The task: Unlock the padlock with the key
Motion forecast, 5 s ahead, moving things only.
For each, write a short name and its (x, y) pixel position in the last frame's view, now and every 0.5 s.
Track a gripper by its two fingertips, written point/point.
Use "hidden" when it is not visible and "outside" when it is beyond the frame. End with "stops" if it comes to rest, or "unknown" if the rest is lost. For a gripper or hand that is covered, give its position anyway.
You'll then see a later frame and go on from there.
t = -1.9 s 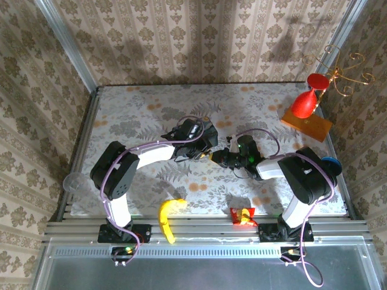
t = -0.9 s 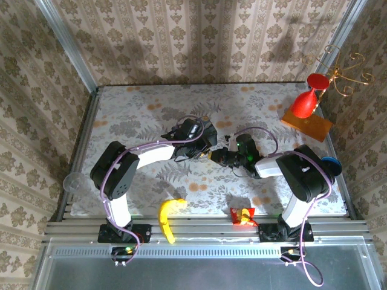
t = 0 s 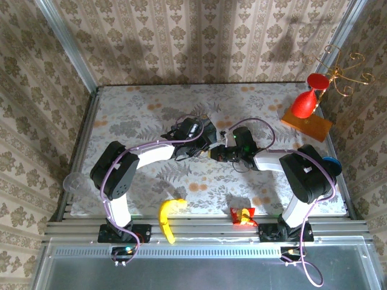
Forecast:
robot's right gripper: (208, 153)/(208, 153) (208, 153)/(212, 153) (216, 145)/(220, 145) (216, 151)/(219, 152) (213, 155)/(215, 155) (212, 152)/(214, 152) (214, 152)/(216, 152) (213, 153)/(215, 153) (213, 154)/(215, 154) (213, 155)/(213, 155) (211, 153)/(211, 153)

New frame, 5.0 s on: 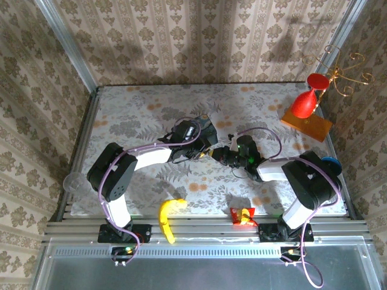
blue patterned box: (196, 135) (190, 133) (188, 132) (187, 132) (190, 133) (193, 134) (195, 134) (197, 134) stops
robot's left gripper: (206, 151)/(210, 147) (202, 149)/(206, 145) (203, 148)/(206, 144) (201, 147)/(204, 143) (201, 147)/(205, 142) (207, 152)/(210, 148) (207, 153)/(210, 149) (209, 153)/(213, 150) (210, 154)/(216, 150) (205, 161)/(220, 150) (183, 150)/(202, 143)
robot's right gripper: (211, 154)/(211, 154) (207, 152)/(207, 152) (207, 151)/(207, 151) (205, 150)/(205, 150) (205, 146)/(205, 154) (216, 152)/(216, 159) (222, 151)/(225, 158) (232, 145)/(240, 150) (231, 142)/(244, 147) (228, 142)/(240, 145) (218, 146)/(226, 147)

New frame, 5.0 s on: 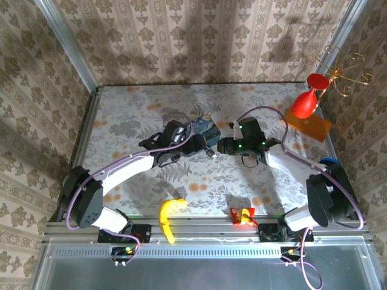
robot's left gripper: (184, 151)/(202, 143) (169, 143)/(189, 140) stops
robot's right gripper: (219, 146)/(226, 146) (210, 147)/(218, 147) (208, 151)/(216, 151) (207, 148)/(212, 149) (206, 151)/(213, 151) (208, 151)/(211, 151) (209, 151)/(211, 151) (210, 151)/(212, 151) (211, 151)/(213, 151) stops

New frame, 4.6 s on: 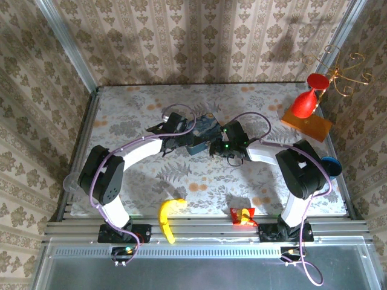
blue patterned box: (201, 134) (202, 133) (202, 132) (203, 131) (204, 130) (205, 130) (205, 130) (206, 129) stops
small padlock: (212, 149) (213, 148) (213, 147) (214, 146) (215, 145) (216, 144) (217, 143) (218, 141) (220, 140) (221, 138) (223, 138)
small silver key: (216, 156) (216, 155) (216, 154) (217, 152) (218, 151) (219, 149) (220, 148) (221, 147) (223, 146) (224, 144) (225, 143)
robot's left gripper: (167, 142)/(187, 138) (169, 141)/(189, 137) (170, 141)/(189, 137) (170, 141)/(190, 137) (171, 141)/(191, 137) (172, 141)/(191, 136) (172, 141)/(192, 136) (171, 138)/(191, 133) (176, 133)/(195, 128) stops
robot's right gripper: (212, 149)/(213, 149) (213, 148)/(214, 148) (213, 147)/(215, 148) (214, 145)/(215, 146) (215, 143)/(216, 144) (216, 143)/(217, 143) (216, 142)/(217, 142) (219, 140)/(220, 141) (220, 139)/(221, 140) (221, 136)/(222, 137) (221, 134)/(222, 135)

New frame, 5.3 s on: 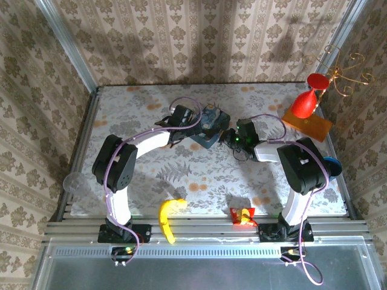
blue patterned box: (209, 127) (209, 129) (209, 130) (207, 135) stops
small padlock: (223, 138) (223, 140) (224, 141) (219, 149) (220, 151) (220, 151) (221, 152) (220, 151) (220, 150) stops
small silver key: (226, 143) (226, 145) (227, 146) (222, 155) (222, 157) (223, 158) (223, 159) (223, 159) (223, 156) stops
robot's left gripper: (177, 132)/(196, 127) (177, 132)/(196, 127) (170, 134)/(190, 131) (182, 125)/(202, 127) (184, 129)/(204, 133) stops
robot's right gripper: (223, 136)/(224, 137) (227, 136)/(228, 136) (222, 141)/(223, 141) (216, 151)/(217, 151) (219, 152)/(220, 153) (221, 151)/(223, 152) (223, 153)/(223, 154) (223, 153)/(223, 153) (223, 152)/(223, 152) (222, 150)/(222, 150) (223, 147)/(223, 148)

